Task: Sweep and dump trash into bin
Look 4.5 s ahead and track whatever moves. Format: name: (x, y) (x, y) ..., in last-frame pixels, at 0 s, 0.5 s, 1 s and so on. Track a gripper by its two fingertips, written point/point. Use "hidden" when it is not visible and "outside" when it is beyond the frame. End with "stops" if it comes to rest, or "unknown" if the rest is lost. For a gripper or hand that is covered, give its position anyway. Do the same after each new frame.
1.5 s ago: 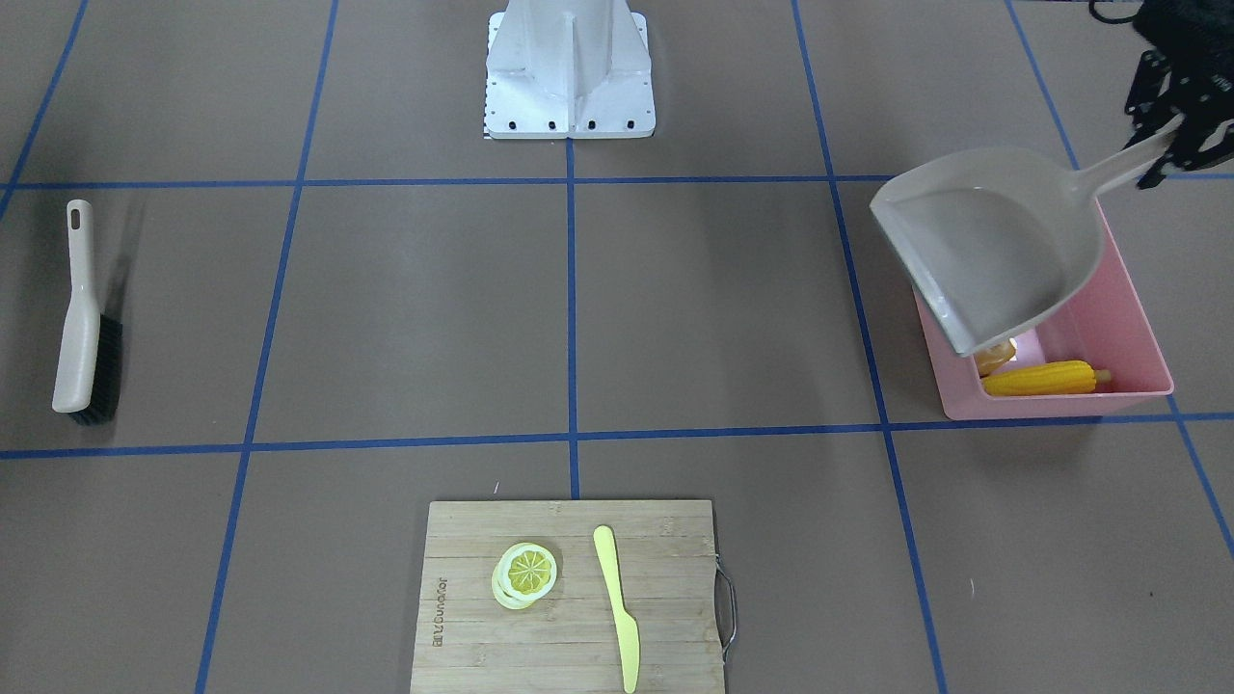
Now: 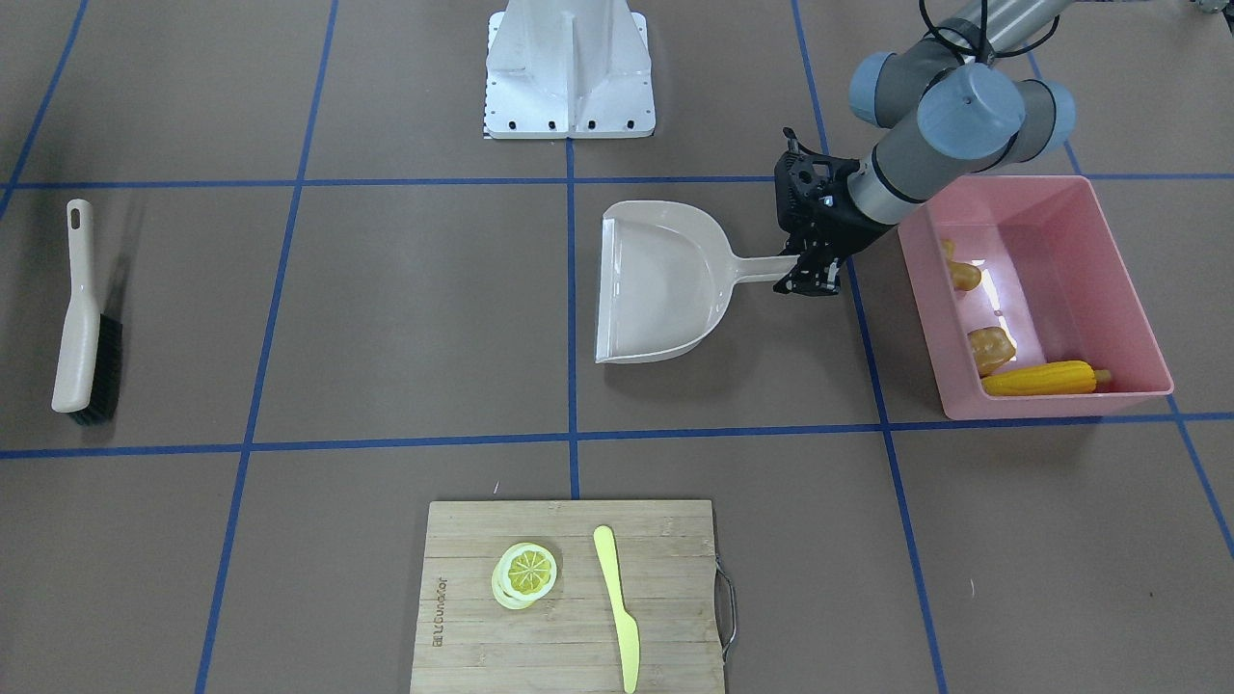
robot's left gripper: (776, 290)/(774, 269) (758, 294)/(758, 272) (755, 301)/(754, 260) (807, 316)/(794, 254) (1022, 338)/(970, 278) outside/(1163, 259) outside outside outside outside

